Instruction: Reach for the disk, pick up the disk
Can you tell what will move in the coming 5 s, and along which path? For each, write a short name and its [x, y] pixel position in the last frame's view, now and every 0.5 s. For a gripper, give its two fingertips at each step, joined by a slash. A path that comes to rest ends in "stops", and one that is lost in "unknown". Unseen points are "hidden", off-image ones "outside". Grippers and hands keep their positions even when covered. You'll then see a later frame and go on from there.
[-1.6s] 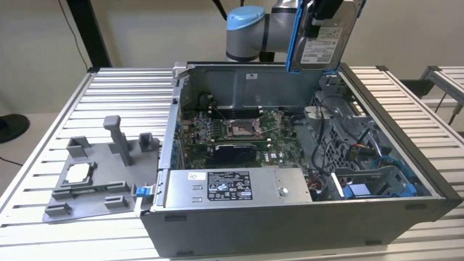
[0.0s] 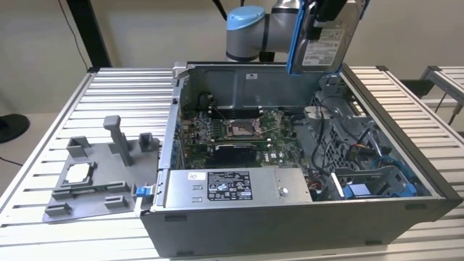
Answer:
hard disk in blue caddy: [326, 33] [326, 33] [327, 33] [327, 34] [328, 34] [328, 35] [329, 36] [330, 37] [332, 39] [333, 40] [335, 42]
gripper: [316, 32]/[316, 32] [317, 33]/[317, 33] [317, 33]/[317, 33] [317, 34]/[317, 34] [317, 34]/[317, 34] [318, 34]/[318, 34] [319, 35]/[319, 35] [321, 38]/[321, 38] [323, 40]/[323, 40] stops

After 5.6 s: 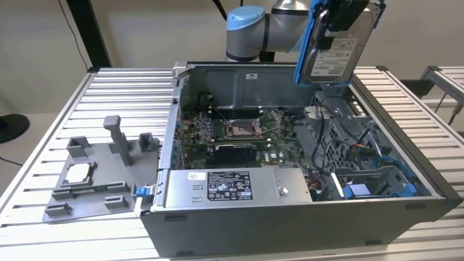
hard disk in blue caddy: [336, 44] [337, 44] [338, 44] [339, 45] [339, 45] [340, 45] [341, 46] [342, 47] [344, 48] [346, 50] [348, 51]
gripper: [327, 42]/[327, 42] [327, 43]/[327, 43] [328, 43]/[328, 43] [329, 44]/[329, 44] [330, 44]/[330, 44] [331, 45]/[331, 45] [332, 45]/[332, 45] [332, 46]/[332, 46] [333, 46]/[333, 46] [334, 47]/[334, 47] [337, 50]/[337, 50]

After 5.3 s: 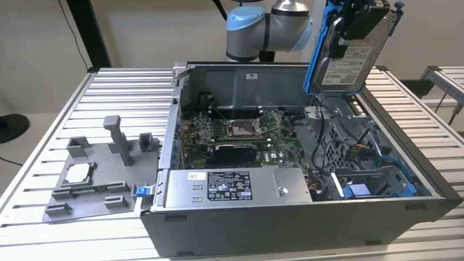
hard disk in blue caddy: [349, 51] [352, 53] [355, 54] [357, 56] [360, 57] [362, 59] [364, 60] [370, 65] [375, 70] [381, 76] [386, 81]
gripper: [339, 51]/[339, 51] [343, 54]/[343, 54] [345, 56]/[345, 56] [347, 57]/[347, 57] [349, 59]/[349, 59] [351, 61]/[351, 61] [353, 62]/[353, 62] [355, 64]/[355, 64] [359, 69]/[359, 69] [365, 76]/[365, 76] [373, 85]/[373, 85]

